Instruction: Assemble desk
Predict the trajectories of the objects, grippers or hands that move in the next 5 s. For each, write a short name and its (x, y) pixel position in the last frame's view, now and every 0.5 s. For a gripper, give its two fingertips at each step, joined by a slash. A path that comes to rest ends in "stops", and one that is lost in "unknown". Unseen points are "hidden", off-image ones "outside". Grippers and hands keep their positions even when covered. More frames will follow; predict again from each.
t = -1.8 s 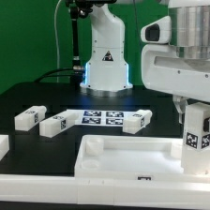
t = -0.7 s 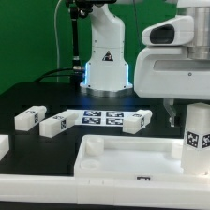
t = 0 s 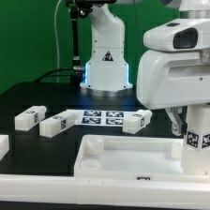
gripper: (185, 133)/outside (190, 133)/outside (193, 132)/(208, 130) (189, 132)/(208, 132) (188, 130)/(207, 134) (190, 129)/(204, 135) (186, 126)/outside (183, 126)/outside (181, 129)/outside (187, 131)/outside (194, 130)/outside

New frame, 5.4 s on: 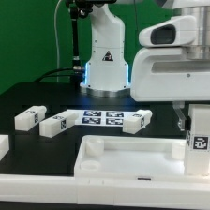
white desk leg: (198, 140) (190, 141) (177, 141) (176, 141) (178, 140) stops
white desk top: (144, 161) (136, 157) (131, 156) (129, 156) stops
gripper: (191, 130)/outside (182, 129)/(203, 132) (166, 128)/(185, 132) (154, 105)/(196, 111) (141, 95)/(181, 100) (137, 95)/(175, 99) (120, 93)/(154, 96) (116, 103)/(147, 106) (115, 114)/(145, 119) (106, 117)/(133, 123) (105, 113)/(132, 119)

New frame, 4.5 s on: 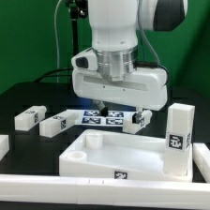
white desk leg: (137, 121) (137, 121) (137, 121) (137, 121) (137, 121) (137, 121) (136, 121) (132, 118) (128, 106) (126, 101) (127, 87)
gripper: (106, 117)/(133, 123) (105, 113)/(132, 119) (109, 115)/(137, 119) (112, 115)/(140, 119) (114, 116)/(142, 120) (114, 121)/(141, 125) (116, 122)/(138, 126) (123, 123)/(134, 125) (118, 104)/(131, 105) (118, 104)/(131, 105) (116, 82)/(131, 82)

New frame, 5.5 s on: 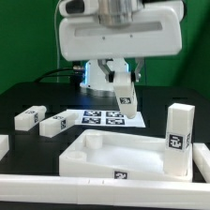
white desk leg: (126, 94) (123, 94) (110, 97) (101, 100) (94, 103) (88, 105) (82, 107) (77, 109) (77, 113) (77, 117) (77, 121)
gripper: (115, 82)/(131, 82) (112, 73)/(130, 72) (94, 74)/(112, 73) (89, 74)/(108, 75) (84, 74)/(103, 74) (71, 75)/(90, 76) (69, 76)/(88, 77) (67, 80)/(86, 82) (67, 83)/(86, 84) (68, 87)/(87, 88) (67, 91)/(86, 92)

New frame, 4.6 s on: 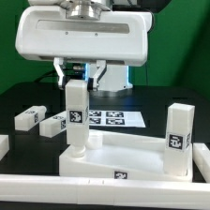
white desk leg: (77, 117) (77, 121) (76, 125) stops
gripper: (68, 88)/(87, 89) (67, 91)/(86, 93) (67, 96)/(86, 98) (63, 95)/(91, 98) (55, 90)/(97, 94) (55, 84)/(97, 87) (55, 91)/(98, 92) (53, 100)/(95, 100) (56, 105)/(89, 105) (63, 105)/(82, 105) (65, 105)/(81, 106)

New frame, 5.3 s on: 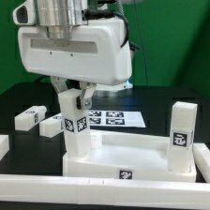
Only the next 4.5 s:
white desk leg: (182, 137) (188, 137) (193, 135) (193, 135) (193, 135) (193, 135) (193, 135) (193, 135) (194, 134) (195, 133)
white desk top: (131, 156) (136, 156) (139, 156) stops
white desk leg: (75, 125) (80, 126) (87, 126) (85, 126) (85, 126) (85, 126) (85, 126) (87, 126) (90, 127) (93, 127)
gripper: (67, 104)/(80, 107) (75, 104)/(82, 109) (83, 104)/(84, 110) (79, 102)/(91, 112) (70, 104)/(99, 110) (67, 106)/(106, 108) (65, 108)/(104, 106) (75, 107)/(94, 107) (79, 107)/(95, 108) (85, 106)/(94, 110)

